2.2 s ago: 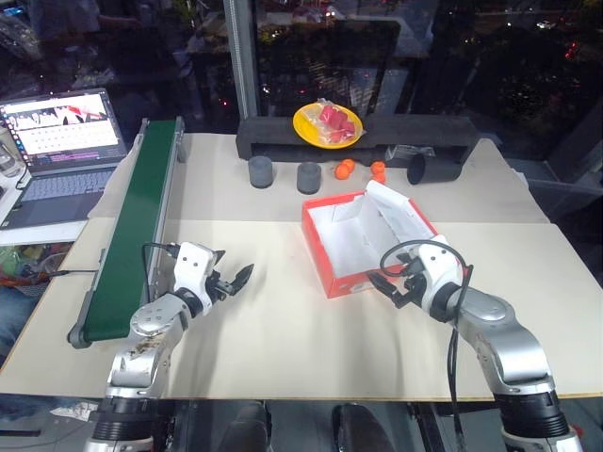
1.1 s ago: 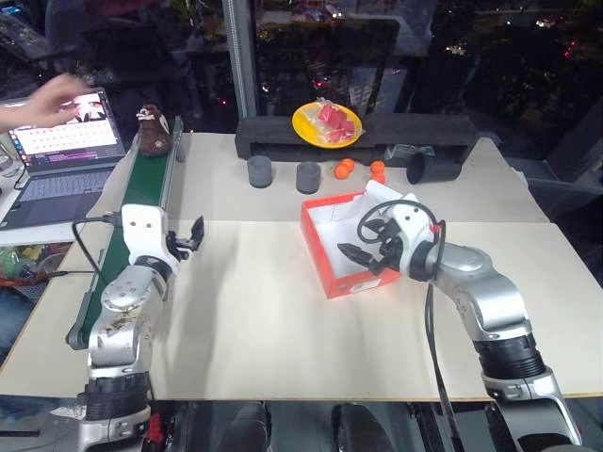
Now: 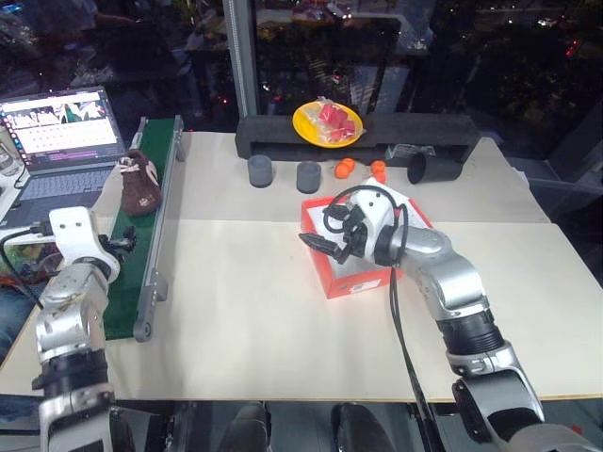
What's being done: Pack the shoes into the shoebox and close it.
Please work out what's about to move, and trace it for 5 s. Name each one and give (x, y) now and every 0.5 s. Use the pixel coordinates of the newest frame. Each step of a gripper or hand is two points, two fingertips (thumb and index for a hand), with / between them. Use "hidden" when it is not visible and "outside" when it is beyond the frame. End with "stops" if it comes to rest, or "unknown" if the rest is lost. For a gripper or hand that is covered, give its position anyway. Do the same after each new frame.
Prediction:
brown shoe with white laces: (139, 184) (128, 212) (135, 216) (246, 163) (300, 152) (334, 154) (346, 161) (351, 196) (349, 234) (353, 237) (367, 237)
left gripper: (91, 224)/(132, 227) (99, 214)/(133, 224) (112, 209)/(138, 218) (232, 164)/(245, 173) (288, 155)/(298, 163) (322, 157)/(332, 165) (288, 145)/(302, 150) (226, 142)/(248, 145) (218, 173)/(248, 180) (216, 214)/(247, 219) (215, 217)/(246, 222)
right gripper: (299, 234)/(323, 210) (307, 234)/(332, 210) (310, 234)/(335, 209) (323, 166)/(350, 162) (339, 147)/(359, 146) (355, 144)/(367, 140) (359, 150)/(368, 142) (357, 184)/(363, 174) (347, 224)/(353, 216) (350, 227)/(356, 218) (364, 224)/(370, 213)

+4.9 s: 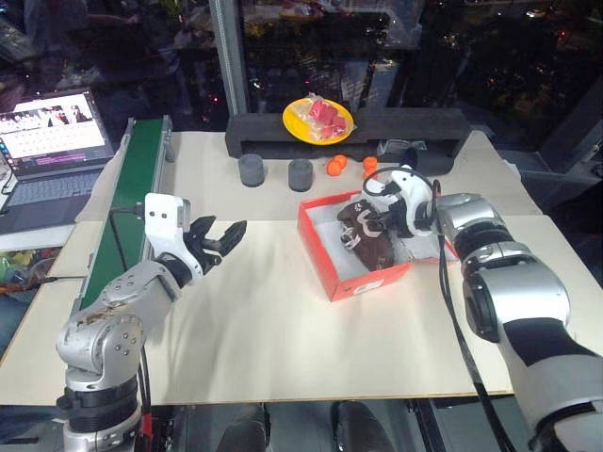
brown shoe with white laces: hidden (72, 68) (143, 127) (138, 149) (129, 174) (123, 200) (122, 217) (222, 183) (304, 153) (312, 140) (313, 142)
left gripper: (216, 217)/(247, 221) (211, 219)/(243, 225) (147, 221)/(187, 223) (97, 240)/(139, 238) (99, 235)/(140, 235) (97, 235)/(137, 238) (102, 232)/(137, 238) (204, 202)/(232, 209) (286, 176)/(310, 183) (290, 163)/(315, 172) (293, 167)/(317, 175)
right gripper: (365, 224)/(370, 216) (363, 225)/(369, 201) (310, 218)/(332, 196) (288, 250)/(312, 223) (275, 240)/(299, 215) (277, 242)/(302, 216) (284, 241)/(308, 216) (311, 176)/(332, 171) (335, 128)/(353, 137) (340, 147)/(360, 148) (341, 137)/(358, 141)
human hand: outside (55, 73)/(77, 53) (67, 108)/(83, 72) outside outside outside outside outside outside outside outside

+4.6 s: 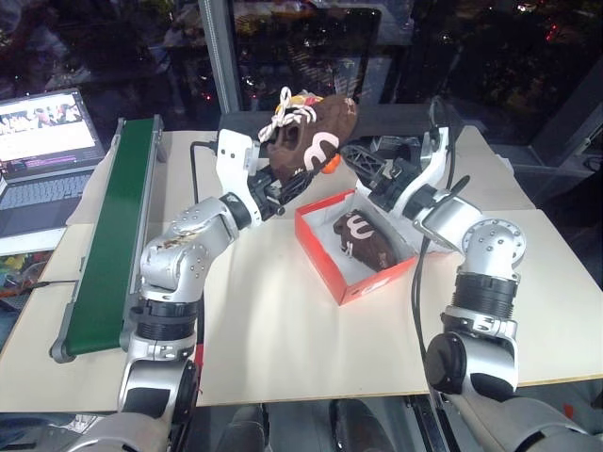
brown shoe with white laces: (365, 240) (365, 240) (365, 240) (365, 240) (365, 240) (365, 240) (365, 240) (365, 240) (359, 252) (352, 264) (357, 254)
brown shoe with white laces: (311, 139) (314, 143) (316, 145) (326, 151) (340, 177) (348, 207) (339, 228) (351, 234) (342, 254) (332, 274) (336, 265)
red shoebox with hinged lid: (367, 241) (367, 241) (367, 241) (367, 241) (367, 241) (367, 241) (367, 241) (367, 241) (357, 251) (347, 262) (355, 253)
left gripper: (290, 163)/(315, 171) (293, 168)/(317, 176) (296, 170)/(319, 180) (303, 178)/(327, 187) (273, 195)/(300, 210) (240, 213)/(269, 232) (232, 223)/(262, 241) (221, 229)/(254, 246) (223, 230)/(256, 247) (224, 232)/(258, 248) (238, 229)/(269, 250)
right gripper: (341, 148)/(361, 149) (340, 134)/(357, 139) (337, 126)/(353, 132) (337, 138)/(350, 139) (344, 165)/(353, 161) (347, 194)/(354, 187) (334, 216)/(344, 206) (341, 218)/(351, 204) (324, 239)/(334, 228) (306, 260)/(316, 251) (314, 236)/(328, 218)

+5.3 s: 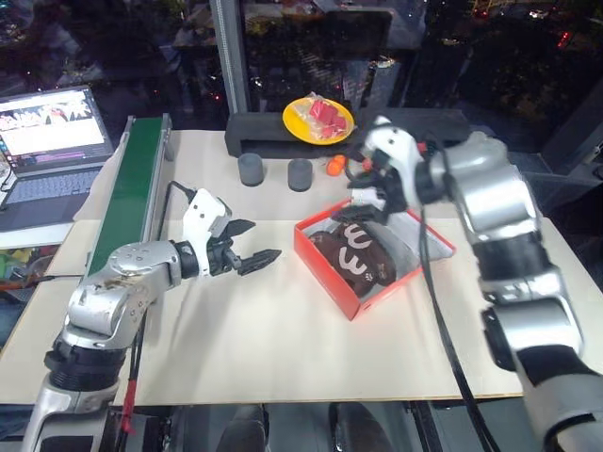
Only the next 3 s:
red shoebox with hinged lid: (367, 252) (365, 250) (364, 250) (373, 232) (345, 254) (335, 263) (334, 265)
left gripper: (255, 223)/(282, 251) (301, 206)/(315, 242) (307, 199)/(319, 237) (305, 192)/(318, 233) (306, 193)/(319, 232) (289, 202)/(306, 238) (278, 205)/(297, 240)
right gripper: (332, 216)/(349, 186) (419, 289)/(443, 266) (424, 292)/(432, 265) (416, 257)/(437, 237) (375, 254)/(392, 248) (331, 264)/(347, 250) (314, 268)/(330, 249)

